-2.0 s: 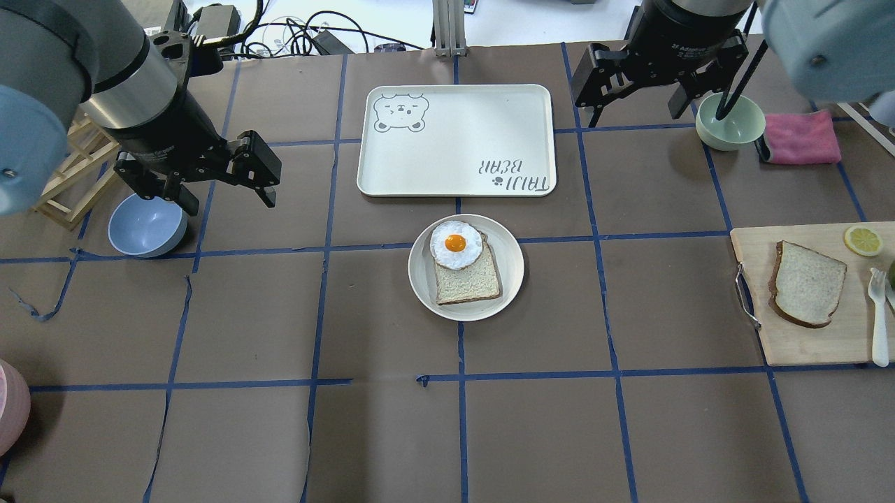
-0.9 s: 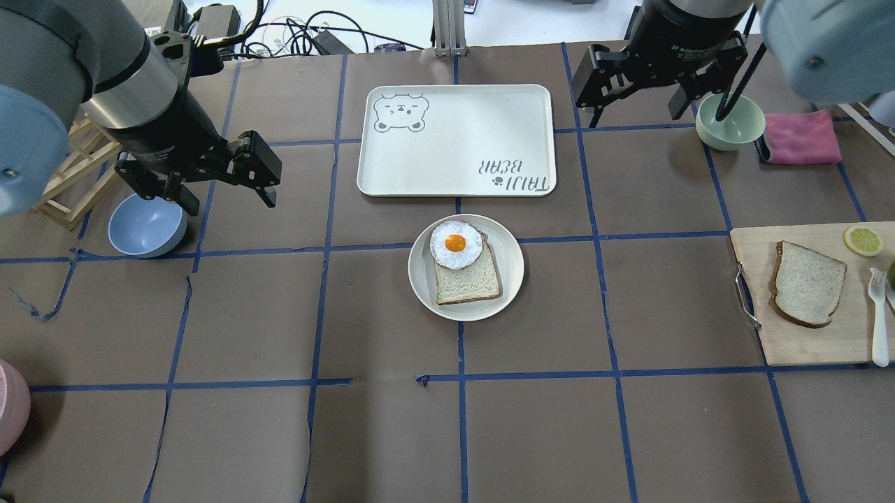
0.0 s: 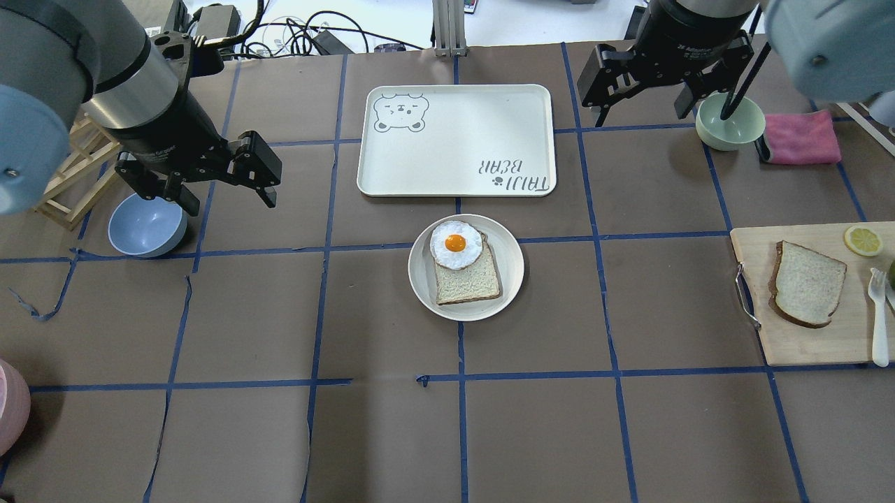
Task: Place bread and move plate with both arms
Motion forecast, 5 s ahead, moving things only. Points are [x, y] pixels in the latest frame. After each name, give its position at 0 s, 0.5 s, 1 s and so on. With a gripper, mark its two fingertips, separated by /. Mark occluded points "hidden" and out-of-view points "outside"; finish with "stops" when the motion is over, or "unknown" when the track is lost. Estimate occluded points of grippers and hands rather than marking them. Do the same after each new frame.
bread slice with dark crust: [808, 284] [808, 284] [808, 284] [808, 284] [808, 284] [808, 284] [809, 284] [811, 285] [818, 286] [822, 279] [789, 259]
robot's right gripper: [600, 118]/[676, 110] [615, 129]/[692, 119] [649, 180]/[720, 173] [714, 233]/[780, 234] [743, 261]/[803, 265] [756, 271]/[806, 275] [765, 280]/[814, 284] [774, 286]/[805, 287] [794, 286]/[803, 286] [813, 280]/[821, 280] [817, 236]/[826, 236]

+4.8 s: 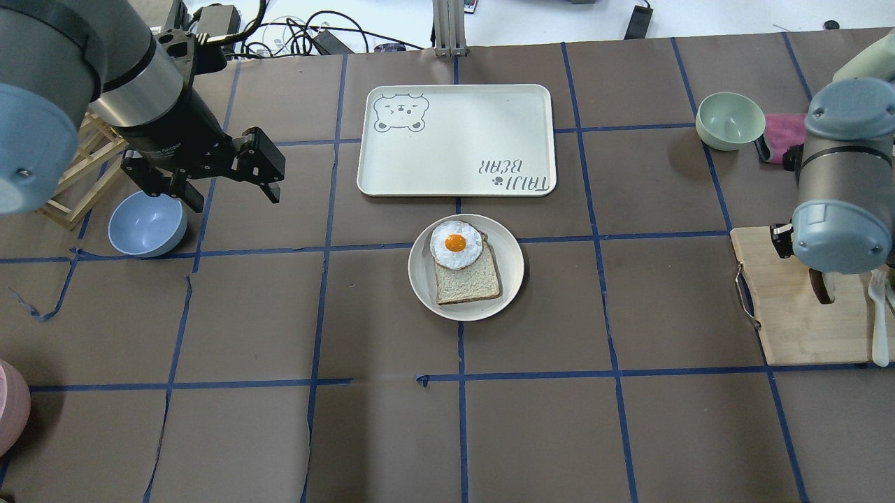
bread slice with dark crust: [818, 268] [736, 242] [654, 215] hidden hidden hidden hidden hidden hidden [457, 260] [457, 260]
robot's left gripper: [205, 207]/[274, 198] [205, 207]/[274, 198] [205, 208]/[274, 199] [205, 208]/[275, 199] [205, 208]/[274, 199] [204, 209]/[274, 200] [204, 208]/[274, 200] [204, 208]/[274, 200] [204, 208]/[274, 200] [207, 210]/[276, 201] [220, 218]/[286, 207]
robot's right gripper: [818, 258]/[827, 257] [798, 199]/[807, 198] [682, 185]/[691, 183] [524, 225]/[532, 224] [472, 244]/[479, 243] [468, 248]/[474, 246] [465, 249]/[472, 247] [452, 261]/[470, 256] [440, 242]/[482, 230] [488, 190]/[543, 174] [545, 141]/[616, 131]

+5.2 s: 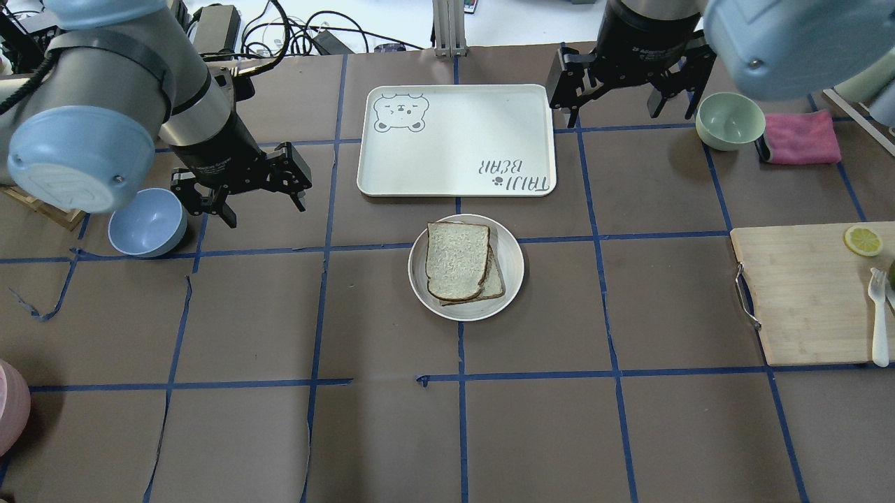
bread slice with dark crust: [457, 260] [457, 260] [457, 260] [457, 260] [457, 260] [460, 262] [461, 250] [461, 228] [460, 205] [464, 148] [465, 130]
round white plate: [466, 267] [466, 267] [466, 267] [466, 267] [466, 267] [467, 267] [466, 255] [464, 235] [463, 213] [463, 158] [463, 139]
pale square bread slice: [468, 271] [468, 271] [468, 271] [468, 271] [468, 271] [469, 271] [469, 259] [468, 238] [467, 216] [467, 159] [466, 141]
robot's left gripper: [236, 223]/[299, 208] [283, 245]/[339, 230] [320, 255]/[373, 243] [360, 261]/[400, 253] [386, 274]/[419, 267] [397, 281]/[426, 276] [411, 276]/[413, 275] [411, 256]/[413, 255] [406, 224]/[408, 223] [406, 165]/[408, 164] [410, 140]/[412, 139]
robot's right gripper: [572, 119]/[648, 110] [592, 115]/[667, 98] [618, 118]/[695, 105] [624, 128]/[702, 116] stops

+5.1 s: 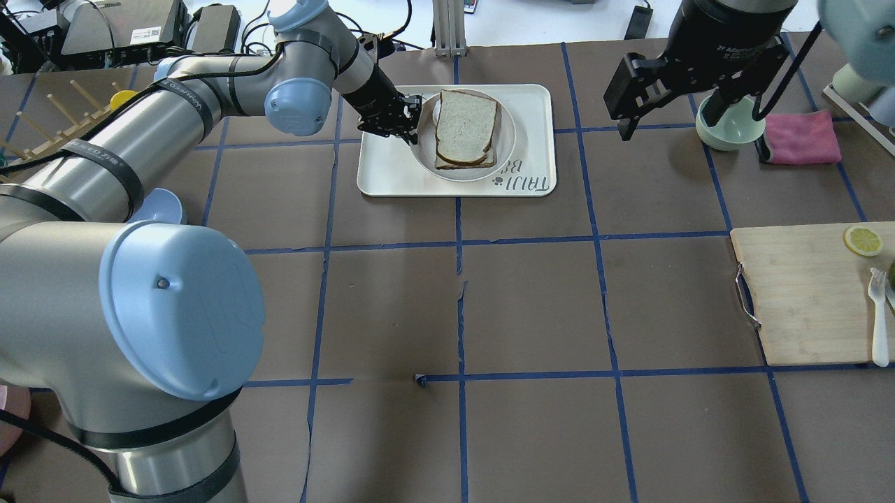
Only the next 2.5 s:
robot's left gripper: [411, 141]/[413, 140] [412, 149]/[415, 148] [374, 139]/[411, 128] [307, 118]/[359, 109] [228, 124]/[294, 113] [208, 165]/[278, 153]

